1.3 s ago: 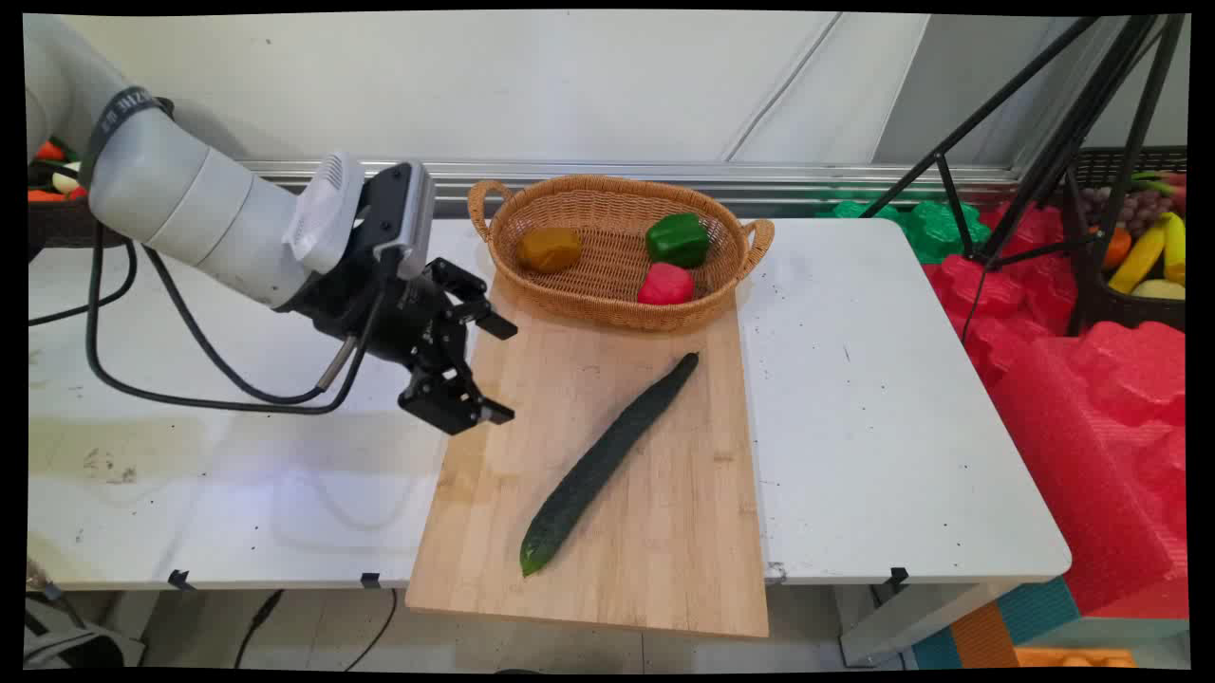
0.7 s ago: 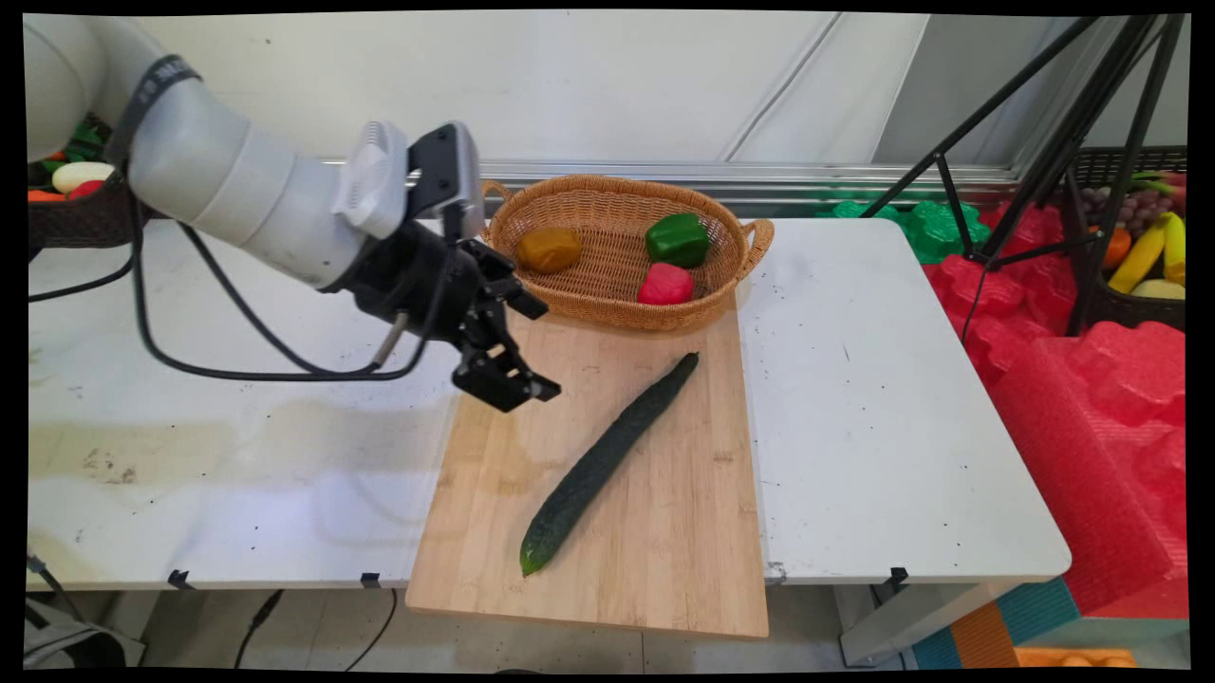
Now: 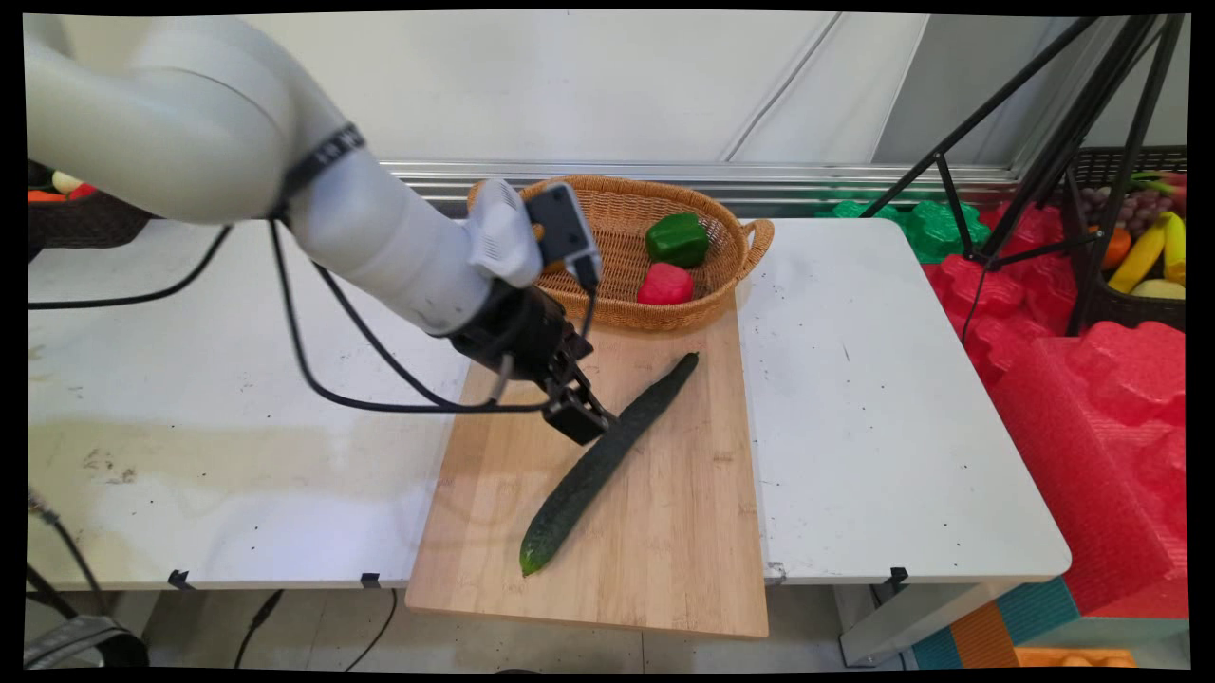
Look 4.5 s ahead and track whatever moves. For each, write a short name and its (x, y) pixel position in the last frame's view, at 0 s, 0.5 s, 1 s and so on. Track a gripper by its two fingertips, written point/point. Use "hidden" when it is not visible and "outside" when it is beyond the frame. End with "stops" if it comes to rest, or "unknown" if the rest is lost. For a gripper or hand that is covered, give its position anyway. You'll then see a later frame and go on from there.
long dark green cucumber: (604, 459) (604, 459) (604, 459) (611, 451) (621, 421) (639, 313) (656, 188) (659, 146) (660, 148) (649, 180)
black two-finger gripper: (590, 351)/(615, 421) (592, 389)/(623, 455) (594, 417)/(628, 477) (600, 428)/(625, 471) (610, 411)/(628, 439) (627, 303)/(645, 329) (639, 184)/(656, 208) (643, 146)/(661, 168) (643, 150)/(660, 170) (634, 181)/(651, 201)

